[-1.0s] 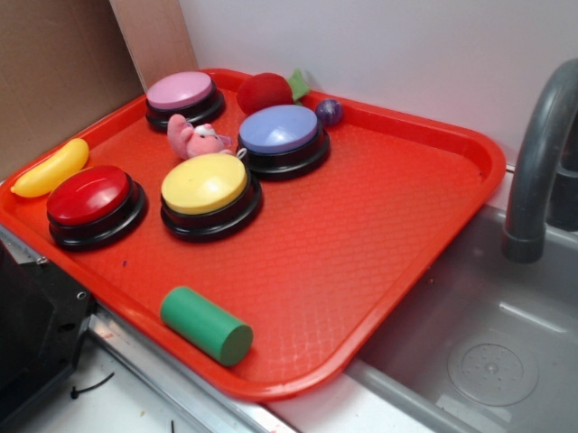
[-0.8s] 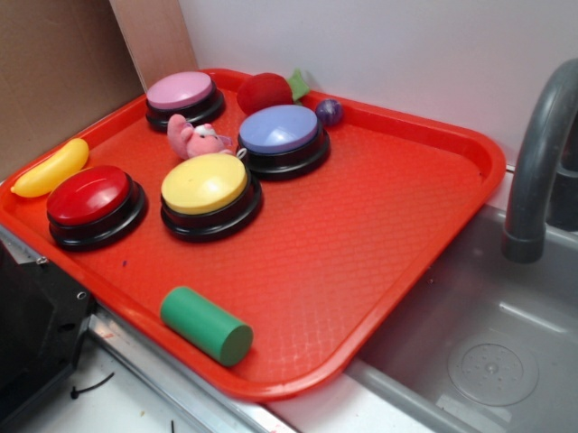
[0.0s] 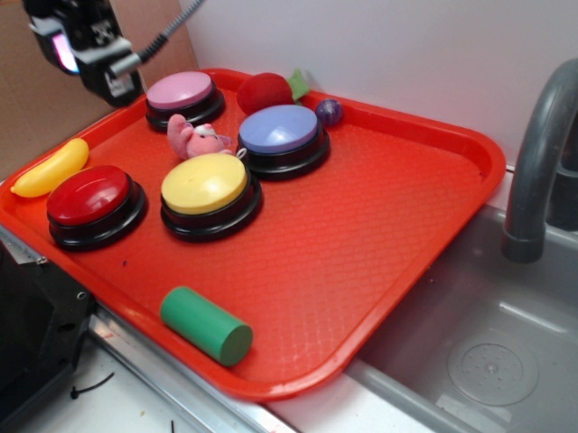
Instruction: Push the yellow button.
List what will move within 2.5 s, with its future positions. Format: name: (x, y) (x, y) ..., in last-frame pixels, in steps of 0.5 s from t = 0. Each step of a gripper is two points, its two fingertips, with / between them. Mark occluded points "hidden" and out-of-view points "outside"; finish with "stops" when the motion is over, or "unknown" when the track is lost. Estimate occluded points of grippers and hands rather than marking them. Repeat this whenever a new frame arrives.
robot's right gripper: (90, 71)/(127, 95) (157, 139)/(187, 166) (184, 168)/(212, 200) (169, 155)/(199, 188) (143, 108)/(177, 139) (122, 76)/(159, 103)

